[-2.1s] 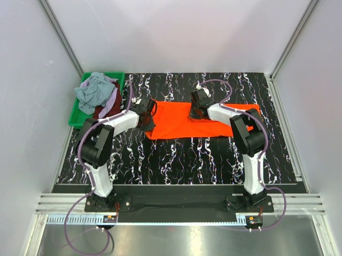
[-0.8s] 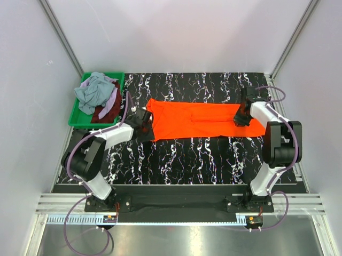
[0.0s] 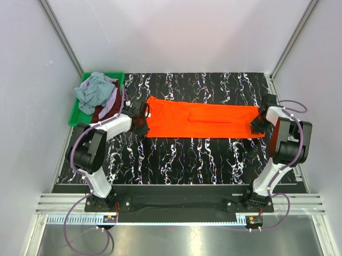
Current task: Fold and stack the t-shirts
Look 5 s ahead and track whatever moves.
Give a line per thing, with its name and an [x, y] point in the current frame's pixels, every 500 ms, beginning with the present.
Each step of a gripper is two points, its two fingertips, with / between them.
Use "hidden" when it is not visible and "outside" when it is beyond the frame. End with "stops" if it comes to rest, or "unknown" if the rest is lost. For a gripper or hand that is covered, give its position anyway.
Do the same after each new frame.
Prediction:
robot's left gripper: [145, 133]/[145, 133] [138, 132]/[145, 129] [144, 128]/[151, 126] [148, 127]/[154, 125] [144, 105]/[151, 102] [150, 104]/[157, 100] [154, 101]/[162, 98] [151, 101]/[159, 97] [146, 117]/[155, 113] [156, 116]/[159, 114] [162, 105]/[166, 102]
robot's right gripper: [254, 133]/[254, 133] [254, 136]/[256, 138] [251, 130]/[254, 133] [231, 118]/[233, 119] [234, 113]/[239, 116] [234, 125]/[238, 127] [233, 135]/[237, 138] [230, 127]/[234, 130] [196, 106]/[196, 106] [185, 109]/[185, 109] [186, 105]/[186, 105]

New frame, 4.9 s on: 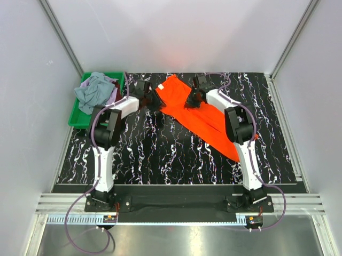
orange t-shirt: [203, 117] [207, 113] [206, 113] [206, 113] [206, 113] [204, 113] [203, 113] [203, 113] [201, 116] [198, 124] [197, 126]
robot's left gripper: [161, 108]/[165, 105] [158, 105]/[163, 103] [157, 117]/[163, 115] [155, 107]/[161, 103] [153, 103]/[159, 99] [154, 95]/[154, 95] [152, 89]/[153, 88] [146, 93]/[152, 89] [143, 103]/[149, 99] [146, 108]/[153, 104] [159, 109]/[166, 104]
robot's right gripper: [186, 107]/[186, 107] [194, 100]/[194, 100] [200, 103]/[201, 104] [206, 125]/[207, 126] [209, 126]/[210, 126] [213, 128]/[214, 128] [219, 134]/[221, 134] [223, 146]/[224, 147] [220, 149]/[221, 150] [205, 163]/[206, 164] [193, 144]/[197, 145]

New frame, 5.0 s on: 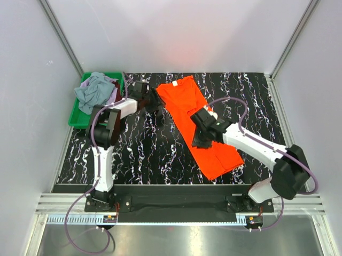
orange t-shirt: [198, 126] [190, 123] [183, 119] [182, 118] [182, 118] [182, 118] [182, 118] [182, 118] [182, 118] [181, 119] [180, 125]
robot's left gripper: [159, 108]/[165, 104] [166, 107]/[169, 105] [157, 98]/[157, 98] [147, 108]/[154, 104] [161, 152]/[169, 148] [174, 163]/[182, 157] [180, 164]/[186, 158] [180, 164]/[185, 160] [181, 165]/[185, 162] [183, 165]/[183, 165] [167, 170]/[167, 170]
robot's right gripper: [194, 146]/[197, 147] [197, 139]/[200, 139] [199, 136]/[203, 136] [214, 138]/[219, 140] [211, 144]/[219, 148] [214, 147]/[221, 151] [217, 150]/[220, 152] [217, 150]/[220, 152] [219, 153]/[221, 154] [219, 154]/[219, 154] [210, 164]/[210, 164]

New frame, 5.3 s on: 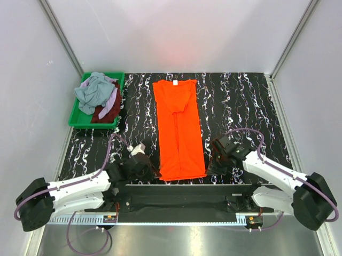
orange t-shirt: [179, 130] [179, 131] [179, 127] [178, 121] [178, 118] [178, 116] [178, 113] stops
robot's left gripper: [160, 175]/[160, 175] [159, 179]/[159, 179] [159, 168]/[159, 168] [159, 150]/[159, 150] [158, 126]/[158, 126] [159, 119]/[159, 119] [160, 117]/[160, 117] [158, 117]/[159, 117] [150, 117]/[154, 115] [159, 123]/[159, 123] [163, 122]/[163, 122]
robot's right gripper: [206, 173]/[206, 173] [206, 175]/[206, 175] [202, 161]/[202, 161] [199, 142]/[199, 142] [202, 124]/[202, 124] [200, 114]/[200, 114] [200, 114]/[200, 114] [198, 115]/[198, 115] [197, 115]/[201, 116] [199, 123]/[199, 123] [195, 120]/[195, 120]

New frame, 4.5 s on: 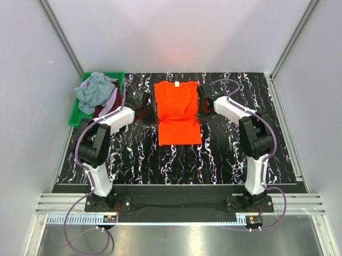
robot's left gripper: [158, 122]/[158, 122] [163, 123]/[163, 123] [160, 114]/[160, 113] [155, 113]/[158, 112] [155, 112]/[159, 111] [156, 112]/[161, 111] [159, 112]/[160, 112] [159, 111]/[159, 111] [159, 108]/[159, 108] [160, 106]/[160, 106] [161, 104]/[161, 104]
robot's right gripper: [200, 122]/[200, 122] [195, 120]/[195, 120] [194, 116]/[194, 116] [195, 115]/[198, 116] [195, 114]/[198, 114] [195, 111]/[199, 111] [197, 114]/[200, 114] [196, 112]/[196, 112] [197, 112]/[197, 112] [199, 109]/[200, 109] [199, 110]/[202, 110]

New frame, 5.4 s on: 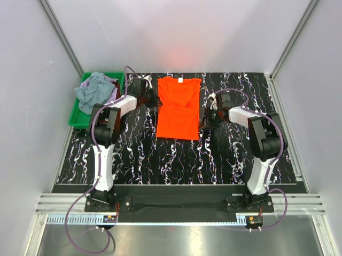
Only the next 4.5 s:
orange t-shirt: [178, 108] [178, 108] [178, 108] [181, 110] [182, 111] [182, 111] [182, 111] [182, 111] [183, 112] [184, 119]
robot's left gripper: [162, 104]/[162, 104] [162, 105]/[162, 105] [162, 104]/[162, 104] [161, 106]/[161, 106] [159, 107]/[164, 105] [150, 131]/[157, 128] [156, 138]/[162, 134] [157, 138]/[160, 136] [161, 138]/[161, 138] [161, 145]/[161, 145]
robot's right gripper: [199, 128]/[202, 129] [198, 134]/[202, 135] [196, 137]/[198, 138] [199, 141]/[199, 141] [200, 141]/[201, 141] [200, 143]/[205, 145] [198, 141]/[203, 145] [198, 140]/[201, 144] [203, 143]/[203, 143] [208, 147]/[208, 147]

